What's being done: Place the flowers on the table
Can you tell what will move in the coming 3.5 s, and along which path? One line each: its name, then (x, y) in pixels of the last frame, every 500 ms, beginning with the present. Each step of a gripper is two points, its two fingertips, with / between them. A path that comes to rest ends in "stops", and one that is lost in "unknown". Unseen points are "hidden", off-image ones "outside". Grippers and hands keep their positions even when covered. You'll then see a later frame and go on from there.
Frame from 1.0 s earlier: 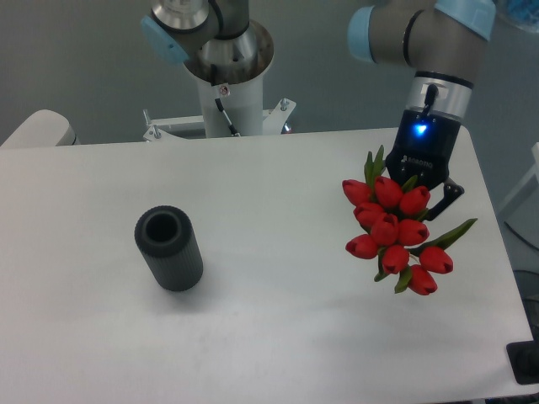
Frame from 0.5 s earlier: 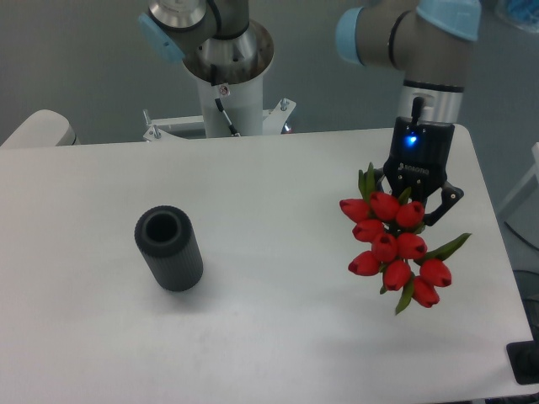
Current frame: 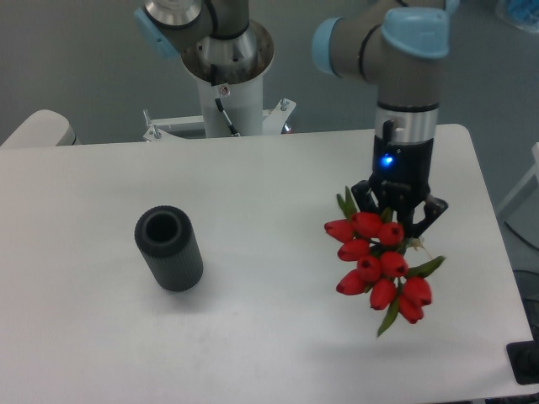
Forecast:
red tulip bouquet: (384, 255) (357, 264) (335, 267) (324, 272) (320, 276) stops
gripper: (403, 256)/(387, 250) (382, 257)/(368, 251) (352, 259)/(342, 251) (337, 263)/(327, 255) (334, 270)/(322, 260) (352, 277)/(321, 251) (379, 265)/(344, 233) (416, 242)/(380, 207)

